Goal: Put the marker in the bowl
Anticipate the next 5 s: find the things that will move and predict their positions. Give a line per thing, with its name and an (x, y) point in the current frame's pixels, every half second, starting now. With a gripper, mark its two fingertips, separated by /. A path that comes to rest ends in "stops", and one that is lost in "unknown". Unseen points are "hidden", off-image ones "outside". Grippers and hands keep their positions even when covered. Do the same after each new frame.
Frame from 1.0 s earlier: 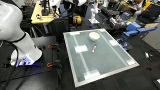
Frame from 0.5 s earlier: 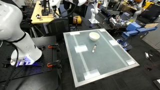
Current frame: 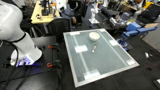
gripper: (79, 25)/(76, 18) (88, 31)/(81, 26) (90, 36)/(83, 32) (90, 39)/(83, 36) (91, 39)/(83, 36) (95, 42)/(87, 39) (97, 45)/(89, 42) (97, 48)/(89, 45) (98, 49)/(90, 47) (98, 49)/(91, 47) (96, 49)/(94, 49)

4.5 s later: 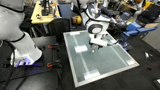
marker pen: (94, 49) (95, 48) (96, 47) (97, 44) (98, 35) (96, 32) (93, 31) (92, 32) (92, 34) stops
gripper: (98, 49)/(91, 47) (96, 49)/(93, 48) (96, 49)/(94, 49) (99, 45)/(97, 45) (100, 36)/(98, 36) (96, 30)/(95, 29) (94, 30)/(92, 30) (92, 33)/(91, 32) (93, 33)/(91, 33) (94, 33)/(92, 33) (97, 33)/(91, 33)

